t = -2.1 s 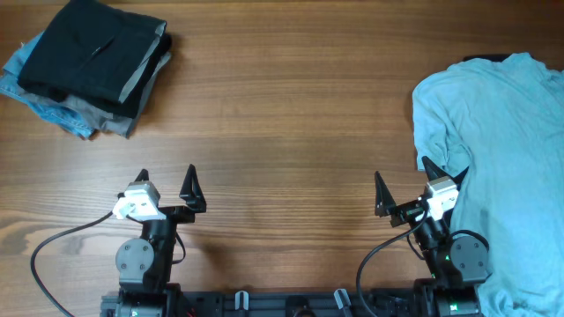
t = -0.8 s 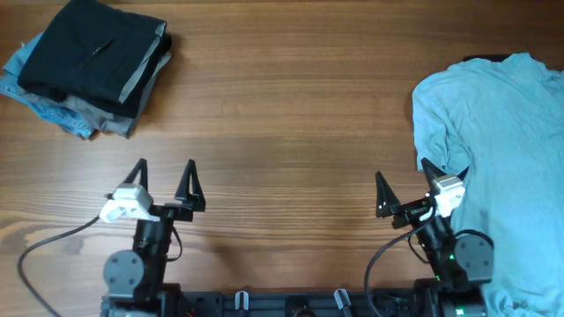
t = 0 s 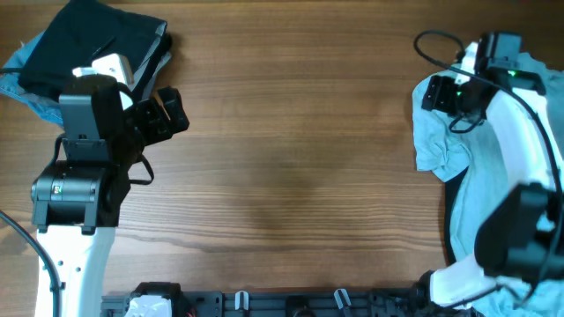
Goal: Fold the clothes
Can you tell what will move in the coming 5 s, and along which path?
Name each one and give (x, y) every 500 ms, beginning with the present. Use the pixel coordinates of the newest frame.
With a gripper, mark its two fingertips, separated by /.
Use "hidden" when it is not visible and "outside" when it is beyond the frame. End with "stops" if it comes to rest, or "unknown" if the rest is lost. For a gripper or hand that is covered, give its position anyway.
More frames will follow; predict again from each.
light blue t-shirt: (511, 180) (511, 180) (512, 181) (513, 182) (512, 181) (500, 181) (444, 184) (388, 186) (366, 186) (366, 186) (271, 169)
black shirt: (513, 180) (513, 180) (513, 180) (513, 180) (513, 180) (512, 180) (510, 180) (508, 179) (507, 179) (507, 179) (495, 179)
robot's left gripper: (127, 110)/(176, 95) (128, 114)/(178, 99) (130, 118)/(179, 103) (130, 119)/(179, 104) (130, 119)/(179, 104) (130, 119)/(179, 104) (123, 114)/(173, 98) (70, 116)/(127, 94) (246, 118)/(274, 130) (265, 136)/(267, 137) (156, 137)/(163, 135)
robot's right gripper: (422, 100)/(454, 109) (416, 114)/(432, 118) (459, 104)/(460, 105) (452, 115)/(454, 116) (421, 144)/(433, 148) (464, 121)/(464, 121) (442, 79)/(443, 79) (227, 174)/(244, 158) (382, 83)/(418, 90) (383, 85)/(420, 91) (403, 85)/(442, 100)

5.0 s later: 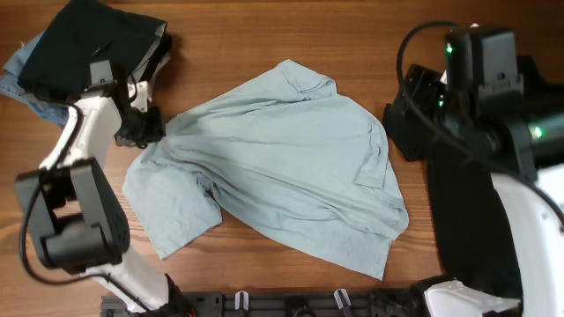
light blue t-shirt: (271, 169) (271, 169) (271, 169) (267, 167) (247, 160) (242, 160) (260, 154) (286, 144) (286, 144) (291, 144) (312, 148)
black shirt: (495, 179) (499, 180) (505, 180) (518, 180) stops
robot's left gripper: (156, 137)/(163, 135) (211, 117)/(235, 120) (209, 119)/(237, 123) (252, 109)/(263, 113) (186, 102)/(190, 101) (165, 90)/(195, 88) (165, 106)/(195, 104) (164, 124)/(196, 122) (162, 155)/(197, 148) (153, 159)/(190, 150) (191, 215)/(215, 204)
robot's right gripper: (403, 85)/(442, 100) (402, 116)/(402, 116) (486, 154)/(487, 154) (461, 86)/(473, 96) (351, 148)/(368, 149) (324, 149)/(336, 149) (426, 30)/(433, 31) (403, 111)/(440, 125) (387, 194)/(412, 210) (429, 210)/(429, 210) (468, 197)/(468, 197)

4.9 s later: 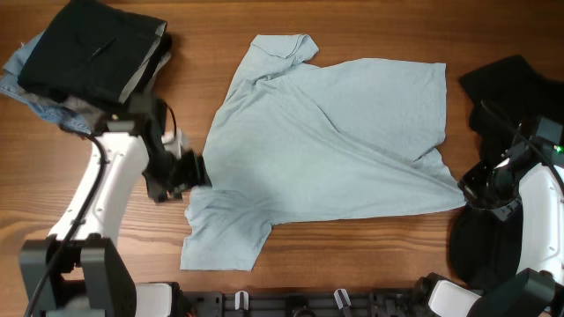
light blue t-shirt: (312, 148) (310, 148) (325, 146) (354, 146) (367, 150) (337, 134) (307, 119) (268, 116) (276, 100) (256, 88) (259, 119)
robot's left gripper: (182, 191)/(209, 181) (192, 232)/(214, 218) (211, 202)/(211, 202) outside (196, 99)/(210, 98) (269, 157)/(291, 162) (223, 99)/(223, 99) outside outside (141, 71)/(141, 71) (139, 159)/(139, 159)
robot's right gripper: (467, 200)/(468, 200) (467, 191)/(467, 191) (458, 186)/(458, 186) (513, 124)/(514, 124) (526, 107)/(526, 107) (528, 107)/(528, 108) (526, 112)/(527, 112) (538, 124)/(538, 124) outside (437, 117)/(438, 117) (430, 171)/(431, 171)

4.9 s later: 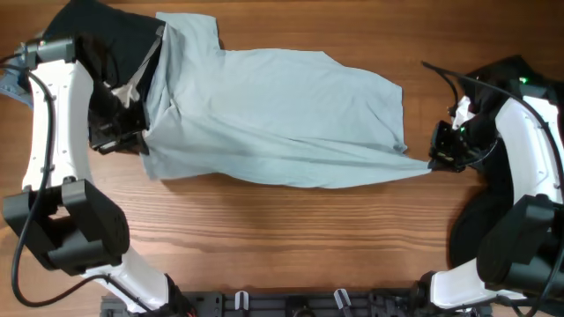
light blue t-shirt: (260, 115) (257, 131) (257, 131) (257, 131) (257, 131) (262, 131) (270, 139) stops
robot's left gripper: (148, 153)/(148, 153) (123, 165)/(123, 165) (123, 165)/(124, 165) (123, 164)/(123, 164) (123, 164)/(123, 163) (120, 165)/(127, 162) (132, 149)/(143, 144) (171, 140)/(171, 140) (174, 118)/(186, 112) (139, 203)/(161, 190) (158, 187)/(158, 187)
robot's right gripper: (430, 166)/(430, 167) (419, 159)/(442, 169) (387, 179)/(401, 186) (395, 176)/(409, 184) (385, 166)/(400, 172) (438, 154)/(438, 154) (441, 157)/(441, 158) (442, 155)/(442, 155) (441, 158)/(441, 158) stops

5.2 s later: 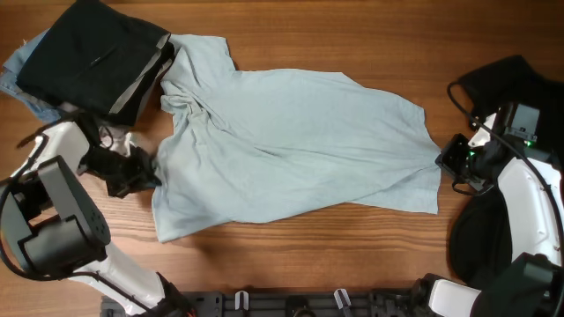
light blue t-shirt: (273, 142) (269, 110) (274, 120) (281, 119) (295, 93) (290, 132) (269, 136) (269, 113) (282, 141) (322, 0) (296, 113)
robot's left gripper: (162, 186)/(162, 186) (95, 93)/(95, 93) (29, 88)/(29, 88) (32, 88)/(32, 88) outside (20, 79)/(20, 79) (103, 36)/(103, 36) (87, 53)/(87, 53) (61, 40)/(61, 40) outside (157, 100)/(157, 100)
robot's right gripper: (440, 162)/(440, 163) (482, 104)/(482, 105) (529, 87)/(530, 87) (531, 93)/(532, 93) (519, 15)/(519, 15) outside (506, 76)/(506, 77) (519, 87)/(519, 87) (523, 59)/(524, 59) outside (464, 104)/(465, 104)

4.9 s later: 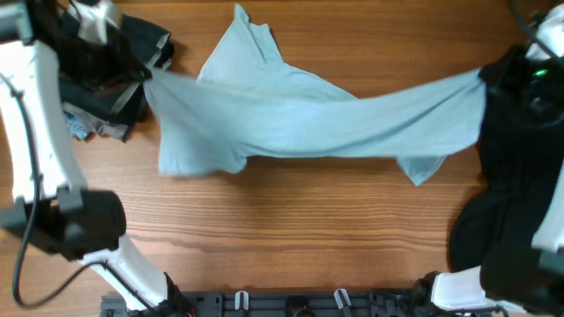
light blue t-shirt: (300, 110) (284, 125) (282, 126) (282, 126) (282, 126) (282, 126) (282, 126) (280, 124) (260, 116) (267, 137) (273, 158)
robot's left gripper: (152, 79)/(152, 79) (149, 140)/(149, 140) (153, 180)/(162, 175) (147, 170)/(163, 164) (162, 190)/(165, 189) (146, 163)/(160, 156) (168, 174)/(170, 173) (155, 142)/(155, 142) (71, 99)/(71, 99) (22, 83)/(22, 83) outside
robot's right gripper: (478, 80)/(478, 80) (460, 137)/(461, 137) (463, 132)/(463, 132) (464, 131)/(464, 131) (464, 131)/(464, 131) (466, 131)/(466, 132) (466, 131)/(466, 132) (466, 131)/(466, 132) (477, 100)/(477, 100) (517, 68)/(517, 68) (547, 123)/(547, 123)

